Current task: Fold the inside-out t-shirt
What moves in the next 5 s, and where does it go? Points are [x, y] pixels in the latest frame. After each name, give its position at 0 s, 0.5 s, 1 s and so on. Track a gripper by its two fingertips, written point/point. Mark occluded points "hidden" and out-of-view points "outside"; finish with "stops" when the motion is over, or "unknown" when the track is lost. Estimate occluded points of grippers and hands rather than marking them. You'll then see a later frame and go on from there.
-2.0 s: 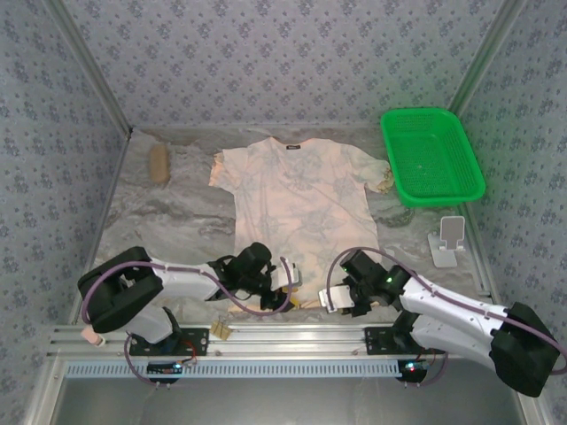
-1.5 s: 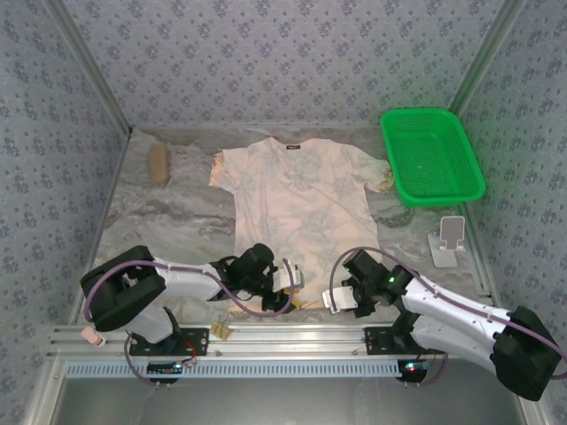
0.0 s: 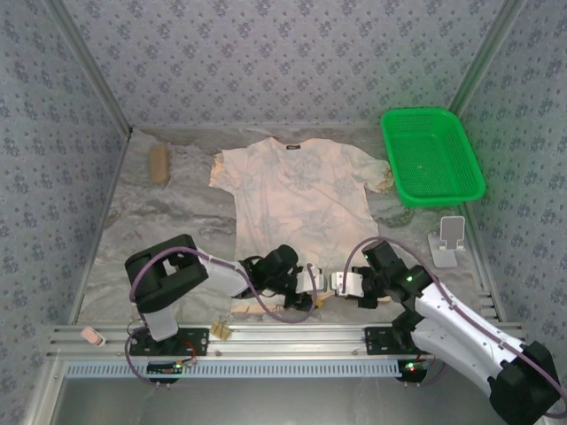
robot's left gripper: [322, 292]/[322, 304] [318, 293]/[318, 294] [316, 300]/[316, 301] [317, 297]/[317, 297] [315, 298]/[315, 299] [318, 298]/[318, 300] [320, 297]/[320, 297] [322, 291]/[321, 298] [322, 280]/[322, 295] [318, 279]/[318, 285] [310, 276]/[311, 291]
robot's right gripper: [343, 292]/[343, 292] [344, 292]/[343, 292] [345, 300]/[342, 287] [346, 309]/[343, 294] [346, 298]/[346, 298] [345, 294]/[345, 294] [340, 296]/[339, 287] [335, 287]/[335, 287] [334, 283]/[334, 283] [336, 277]/[336, 277] [338, 267]/[338, 267]

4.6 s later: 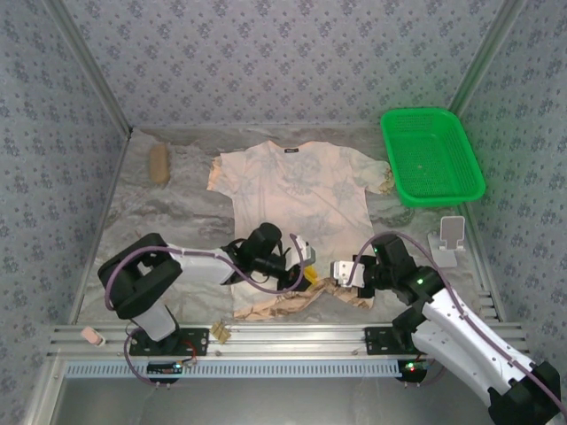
peach printed t-shirt: [300, 219] [300, 219] [299, 219] [299, 218] [299, 212] [299, 209] [298, 202] [299, 209] [300, 210] [300, 213] [291, 223]
robot's left gripper: [316, 278]/[316, 284] [311, 277]/[312, 289] [300, 236]/[300, 236] [298, 224]/[298, 224] [293, 209]/[293, 210] [288, 182]/[288, 182] [231, 169]/[233, 169] [233, 184]/[246, 182] [282, 218]/[294, 222] [289, 220]/[289, 220] [220, 180]/[221, 180]
robot's right gripper: [337, 277]/[337, 277] [337, 264]/[337, 264] [324, 280]/[323, 266] [283, 275]/[293, 260] [289, 247]/[316, 240] [302, 239]/[303, 239] [320, 219]/[320, 219] [322, 228]/[328, 221] [308, 232]/[312, 219] [313, 227]/[313, 227] [339, 199]/[339, 198]

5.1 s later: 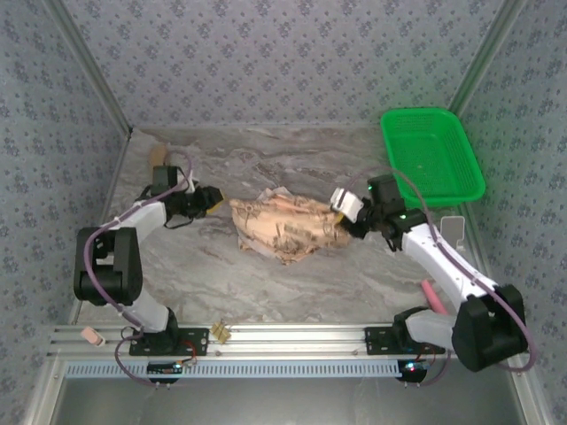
peach printed t-shirt: [290, 225] [294, 230] [296, 233] [289, 223] [282, 213] [283, 215] [280, 212] [283, 218] [283, 221] stops
robot's left gripper: [219, 203]/[224, 198] [252, 202]/[265, 204] [264, 213]/[264, 213] [221, 183]/[225, 181] [244, 202]/[257, 202] [264, 215]/[264, 215] [223, 218]/[234, 214] [266, 199]/[282, 202] [249, 185]/[249, 185] [237, 225]/[252, 224] [257, 238]/[262, 239]
robot's right gripper: [337, 219]/[340, 214] [309, 228]/[310, 217] [312, 233]/[312, 232] [327, 209]/[327, 208] [309, 223]/[311, 209] [306, 211]/[306, 210] [320, 232]/[322, 222] [299, 220]/[301, 206] [306, 198]/[306, 198] [301, 237]/[303, 221] [286, 245]/[286, 245]

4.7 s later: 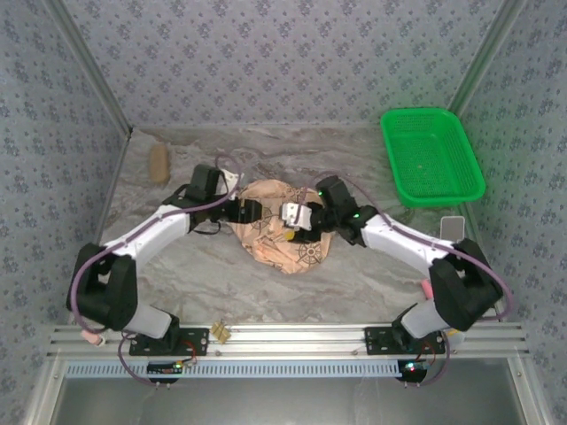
peach printed t-shirt: [283, 225] [279, 220] [273, 219] [271, 222] [271, 220] [272, 209] [273, 198] [273, 193] [274, 194] [275, 195] [275, 199]
robot's left gripper: [247, 211]/[262, 213] [252, 223]/[252, 223] [225, 253]/[238, 248] [231, 213]/[248, 211] [248, 189]/[249, 189] [239, 191]/[250, 192] [228, 211]/[242, 214] [231, 212]/[246, 218] [251, 214]/[261, 226] [253, 216]/[260, 226] [271, 190]/[271, 190]
robot's right gripper: [286, 235]/[287, 218] [295, 224]/[296, 224] [302, 259]/[304, 243] [266, 214]/[272, 200] [285, 204]/[286, 204] [282, 232]/[286, 218] [261, 222]/[269, 209] [263, 198]/[263, 198] [302, 189]/[312, 183] [316, 190]/[326, 185] [317, 197]/[327, 189]

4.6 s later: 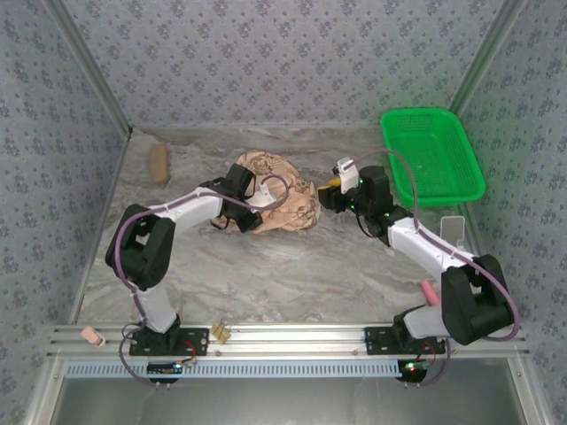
peach printed t-shirt: [276, 195] [275, 200] [275, 205] [276, 207] [277, 209] stops
robot's left gripper: [256, 220]/[258, 223] [278, 176]/[278, 176] [281, 195]/[281, 195] [277, 190]/[277, 190] [271, 188]/[271, 188] [259, 221]/[263, 223] [276, 222]/[288, 233] [286, 224]/[286, 224] [284, 209]/[284, 209] [274, 211]/[284, 217] [288, 210]/[298, 219]
robot's right gripper: [319, 189]/[329, 184] [311, 204]/[319, 194] [282, 223]/[295, 214] [271, 209]/[287, 208] [290, 215]/[291, 216] [311, 217]/[312, 217] [304, 209]/[305, 208] [304, 211]/[313, 211] [297, 232]/[311, 241] [300, 236]/[300, 236] [301, 235]/[301, 235]

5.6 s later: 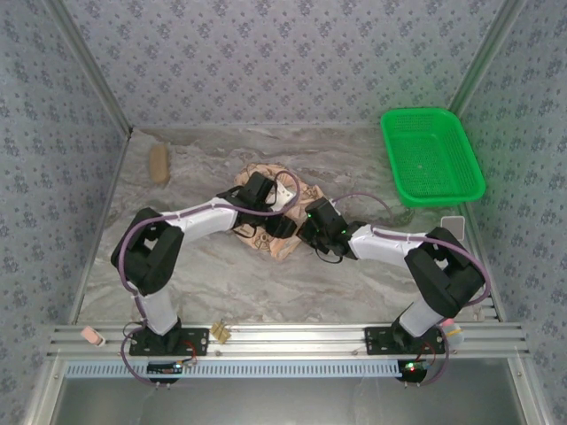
peach printed t-shirt: [279, 211] [290, 194] [302, 181] [317, 174] [314, 158] [310, 142] [301, 184] [294, 101] [299, 174] [302, 197] [302, 197]
robot's left gripper: [283, 222]/[293, 230] [284, 219]/[284, 219] [252, 100]/[252, 100] [239, 117]/[240, 117] [243, 69]/[243, 69] [226, 107]/[226, 107] [234, 67]/[234, 67] [227, 48]/[228, 48] [245, 211]/[255, 219] [235, 217]/[258, 219] [263, 232]/[275, 233]
robot's right gripper: [303, 233]/[303, 233] [314, 228]/[314, 228] [360, 106]/[360, 106] [379, 112]/[379, 112] [350, 77]/[350, 77] [401, 94]/[401, 94] [362, 68]/[362, 69] [359, 32]/[359, 33] [350, 206]/[355, 207] [348, 218]/[362, 222] [336, 237]/[346, 238]

